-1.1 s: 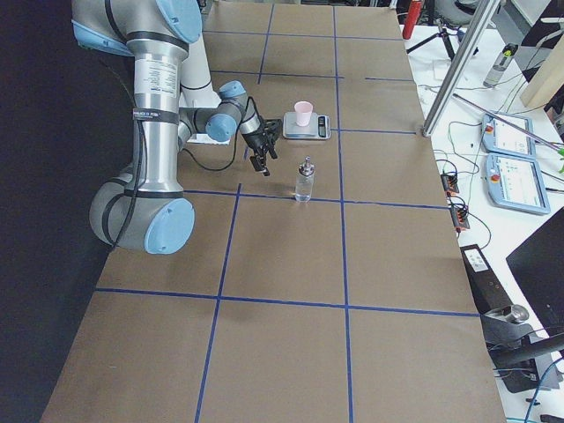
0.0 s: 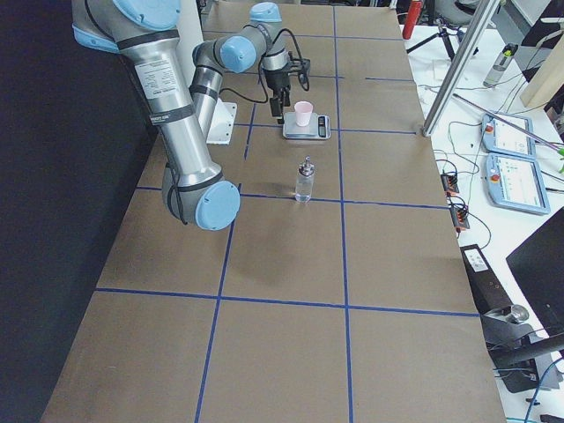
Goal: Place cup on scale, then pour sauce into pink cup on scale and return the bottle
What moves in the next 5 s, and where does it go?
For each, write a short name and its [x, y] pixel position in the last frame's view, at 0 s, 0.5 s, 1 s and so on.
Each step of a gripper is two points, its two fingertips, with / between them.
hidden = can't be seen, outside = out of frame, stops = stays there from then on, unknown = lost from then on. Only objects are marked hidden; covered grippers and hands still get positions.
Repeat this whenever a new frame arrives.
robot's right gripper: [283, 108]/[278, 124] [317, 124]/[318, 141] [339, 164]/[347, 186] [341, 233]/[351, 261] [331, 258]/[340, 287] [325, 264]/[333, 294] [319, 267]/[324, 298] [315, 262]/[316, 294] stops

